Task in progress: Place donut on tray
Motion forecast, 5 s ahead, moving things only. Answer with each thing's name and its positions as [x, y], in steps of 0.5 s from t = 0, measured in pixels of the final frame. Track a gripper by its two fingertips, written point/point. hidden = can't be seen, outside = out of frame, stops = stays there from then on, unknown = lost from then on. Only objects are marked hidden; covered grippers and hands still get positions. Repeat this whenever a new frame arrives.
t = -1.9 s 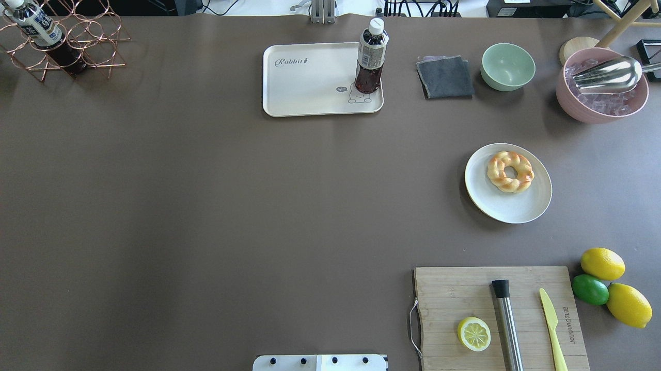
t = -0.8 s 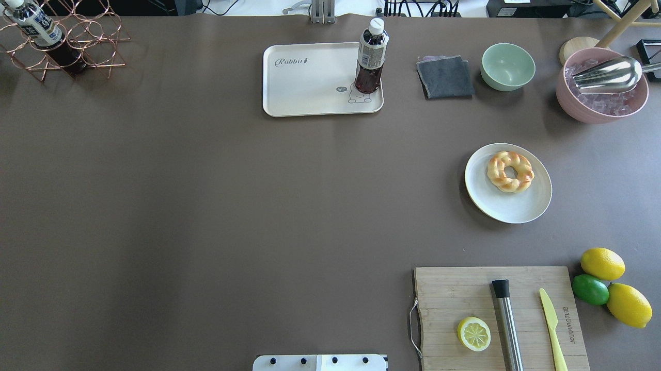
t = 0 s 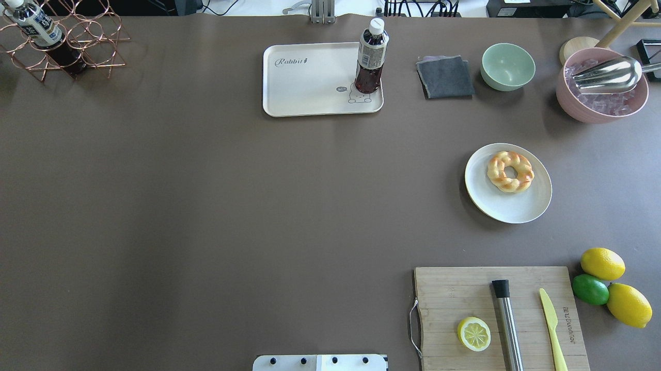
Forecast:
white round plate: [508, 183] [508, 183] [508, 183] [508, 183] [508, 183] [508, 183] [507, 183] [491, 179] [472, 174] [449, 171] [415, 176]
golden twisted donut: [510, 172] [510, 172] [510, 172] [510, 172] [510, 172] [510, 172] [509, 172] [494, 167] [475, 162] [451, 158] [419, 164]
robot's left gripper: outside outside outside outside outside outside outside outside outside/[16, 168] [144, 186]/[185, 180] [248, 215]/[289, 202]
robot's right gripper: outside outside outside [619, 177]/[651, 178] [566, 175]/[595, 179] [543, 186]/[564, 189] [537, 189]/[545, 190] [533, 186]/[535, 186] [510, 178]/[512, 178] [486, 177]/[488, 178] [451, 186]/[453, 187]

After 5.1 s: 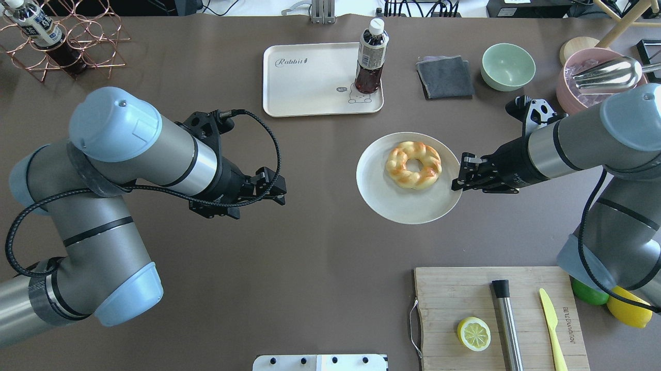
white round plate: [409, 177] [361, 189] [349, 193] [344, 199] [342, 202] [339, 195] [320, 151] [307, 115] [305, 97] [303, 79] [303, 69]
golden twisted donut: [413, 165] [366, 175] [356, 180] [352, 186] [350, 188] [347, 182] [327, 141] [313, 107] [311, 90] [309, 72] [309, 62]
robot's left gripper: [254, 217]/[296, 204] [272, 220]/[313, 206] [277, 220]/[313, 207] [288, 218]/[305, 212] [297, 214]/[299, 214] [295, 213]/[297, 213] [280, 177]/[282, 176] [268, 123]/[269, 122] [272, 93]/[273, 92] [271, 87]/[272, 86] [275, 89]/[276, 88]
robot's right gripper: [445, 188]/[447, 189] [407, 200]/[409, 201] [393, 210]/[394, 211] [390, 214]/[392, 215] [389, 217]/[390, 218] [379, 208]/[397, 218] [390, 181]/[425, 204] [449, 167]/[484, 183] [524, 148]/[558, 156] [581, 153]/[613, 156] [591, 155]/[623, 158]

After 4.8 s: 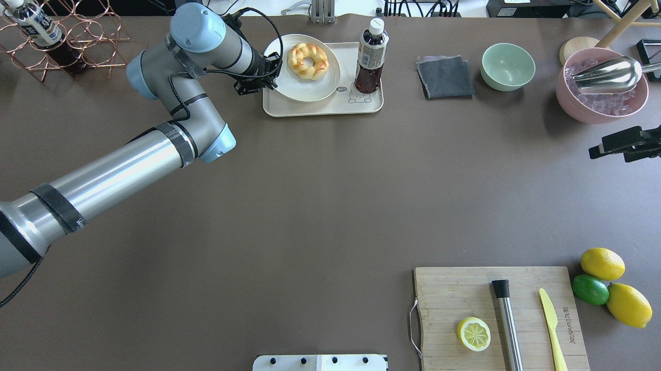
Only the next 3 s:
robot's left gripper: [273, 88]/[275, 87] [275, 91]/[279, 88] [271, 92]/[292, 77] [210, 103]/[242, 91] [47, 105]/[89, 115] outside outside
robot's right gripper: [589, 154]/[621, 157] [598, 160]/[630, 162] [611, 161]/[643, 162] [645, 156]/outside outside outside outside

